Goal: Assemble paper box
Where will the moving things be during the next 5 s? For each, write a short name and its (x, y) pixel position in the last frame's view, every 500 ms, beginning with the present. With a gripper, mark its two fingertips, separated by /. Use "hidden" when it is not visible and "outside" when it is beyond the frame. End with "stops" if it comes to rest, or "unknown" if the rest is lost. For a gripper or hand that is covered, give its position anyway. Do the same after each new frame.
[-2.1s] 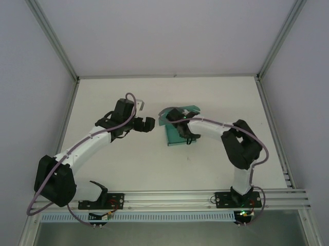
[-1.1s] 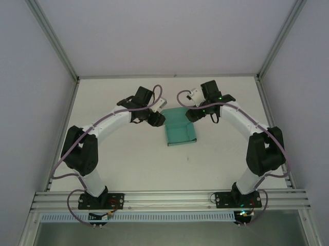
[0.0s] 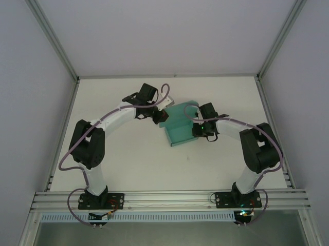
teal paper box: (181, 123) (179, 121) (177, 119) (176, 121) (176, 127) (176, 132) (177, 129) (178, 127) (177, 128) (176, 131) (176, 131)
robot's left gripper: (169, 116)/(169, 116) (165, 115)/(165, 115) (164, 110)/(164, 110) (166, 120)/(166, 120) (166, 122)/(166, 123) (165, 122)/(165, 122) (166, 120)/(166, 120) (166, 117)/(166, 117) (166, 118)/(166, 119) (165, 115)/(166, 124) (156, 113)/(161, 129)
robot's right gripper: (195, 131)/(197, 131) (190, 128)/(191, 127) (193, 121)/(194, 121) (185, 128)/(195, 126) (187, 129)/(200, 128) (190, 142)/(194, 141) (192, 137)/(193, 137) (192, 135)/(193, 135) (191, 136)/(197, 135) (184, 129)/(199, 128) (193, 116)/(211, 109)

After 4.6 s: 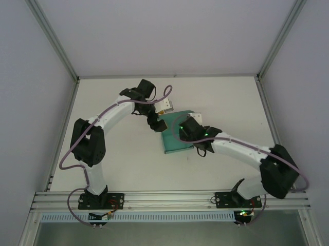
teal paper box: (176, 131) (176, 131) (177, 129) (178, 126) (174, 121) (178, 121) (178, 118) (174, 114) (173, 113) (168, 123) (167, 126)
robot's left gripper: (164, 112)/(167, 127) (151, 115)/(160, 129) (136, 119)/(152, 125) (132, 125)/(149, 129) (137, 119)/(152, 121) (157, 111)/(167, 118) (158, 110)/(168, 117) (153, 112)/(165, 116) (147, 113)/(162, 118) (109, 119)/(129, 118) (109, 121)/(129, 120)
robot's right gripper: (186, 129)/(203, 128) (193, 115)/(211, 109) (188, 140)/(196, 139) (189, 133)/(189, 133) (179, 118)/(179, 118) (169, 120)/(170, 119) (169, 117)/(170, 116) (175, 109)/(176, 109) (182, 111)/(183, 111) (185, 131)/(186, 131) (181, 137)/(184, 137)

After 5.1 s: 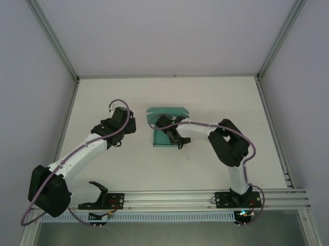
robot's left gripper: (110, 121)/(129, 120) (119, 118)/(138, 120) (145, 104)/(157, 113) (152, 113)/(154, 115) (153, 112)/(153, 112) (157, 105)/(157, 105) (158, 107)/(159, 107) (154, 114)/(161, 114) (139, 113)/(156, 109) (146, 124)/(156, 119) (150, 122)/(155, 120)
robot's right gripper: (181, 137)/(185, 137) (177, 128)/(187, 127) (181, 110)/(197, 103) (182, 115)/(185, 112) (182, 112)/(182, 112) (182, 102)/(183, 102) (182, 107)/(183, 107) (181, 113)/(182, 113) (178, 118)/(179, 118) (174, 125)/(179, 125) (171, 130)/(188, 126)

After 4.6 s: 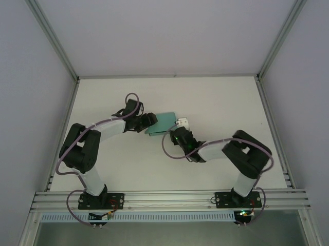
teal paper box: (162, 124) (163, 124) (165, 124) (168, 123) (179, 115) (189, 108) (190, 115) (191, 117) (188, 122) (182, 130) (175, 137)
robot's left gripper: (147, 123)/(156, 119) (152, 121)/(155, 120) (153, 123)/(156, 122) (155, 124)/(157, 122) (153, 113)/(159, 109) (167, 108)/(179, 126) (174, 108)/(182, 124) (177, 115)/(180, 123) (174, 118)/(177, 126) (165, 134)/(167, 141) (165, 137)/(167, 144)
robot's right gripper: (174, 128)/(182, 127) (175, 123)/(191, 122) (176, 116)/(189, 121) (170, 117)/(176, 121) (176, 109)/(180, 112) (196, 102)/(199, 108) (197, 110)/(200, 117) (195, 111)/(199, 119) (199, 105)/(209, 119) (201, 108)/(214, 104) (191, 125)/(197, 120)

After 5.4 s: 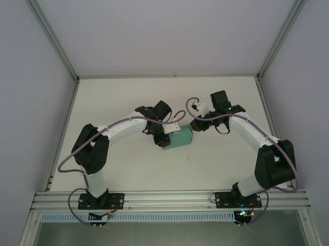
robot's left gripper: (166, 136)/(168, 142) (166, 136)/(168, 142) (166, 135)/(168, 142) (164, 133)/(166, 140) (159, 125)/(168, 140) (154, 126)/(160, 130) (157, 129)/(158, 129) (158, 130)/(158, 130) (158, 129)/(158, 129) (159, 129)/(159, 129) (161, 131)/(161, 131)
robot's right gripper: (191, 124)/(194, 121) (193, 125)/(193, 125) (191, 124)/(191, 124) (189, 123)/(189, 123) (189, 125)/(189, 125) (189, 125)/(189, 125) (188, 125)/(188, 125) (188, 126)/(188, 126) (188, 126)/(188, 126) (188, 126)/(188, 126) (188, 133)/(197, 132)

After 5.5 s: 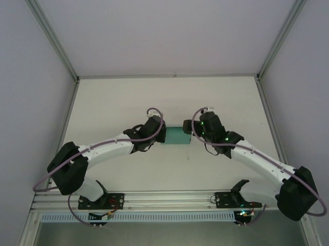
teal paper box: (176, 135) (177, 135) (177, 136) (177, 137) (178, 136) (178, 135) (178, 134) (178, 134) (178, 133) (179, 131) (179, 127)
robot's left gripper: (162, 130)/(162, 130) (161, 130)/(164, 130) (152, 133)/(169, 139) (155, 128)/(169, 129) (166, 132)/(166, 132) (165, 128)/(168, 128) (152, 125)/(168, 127) (134, 115)/(153, 117) (124, 123)/(143, 124) (119, 127)/(138, 127) (117, 129)/(137, 129)
robot's right gripper: (188, 121)/(204, 123) (188, 123)/(198, 125) (190, 124)/(195, 125) (190, 124)/(195, 126) (191, 124)/(194, 125) (193, 122)/(195, 122) (188, 121)/(204, 123) (180, 129)/(191, 115) (181, 138)/(184, 120) (180, 130)/(181, 121) (177, 134)/(180, 123)

